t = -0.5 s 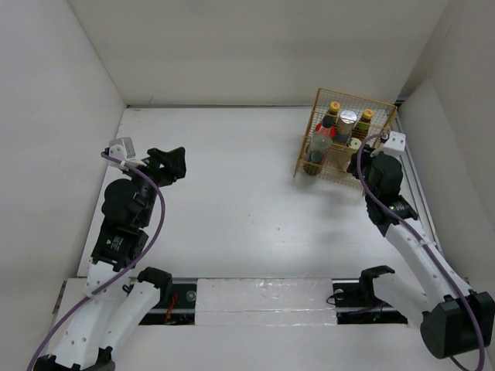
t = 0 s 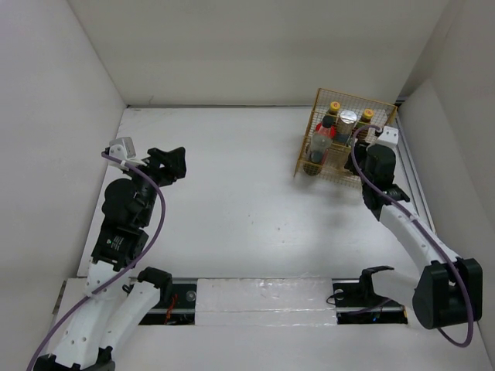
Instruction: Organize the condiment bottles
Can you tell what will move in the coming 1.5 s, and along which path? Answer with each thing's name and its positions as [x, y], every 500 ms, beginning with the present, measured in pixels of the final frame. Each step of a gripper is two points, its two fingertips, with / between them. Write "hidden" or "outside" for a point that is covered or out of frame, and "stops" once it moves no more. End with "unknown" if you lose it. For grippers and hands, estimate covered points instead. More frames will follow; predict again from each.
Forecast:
left gripper: [183, 148]/[184, 175] [186, 148]/[186, 175] [190, 148]/[190, 175] [195, 149]/[194, 175]
right gripper: [346, 165]/[361, 170] [341, 168]/[358, 173] [323, 166]/[343, 178] [275, 183]/[292, 201]

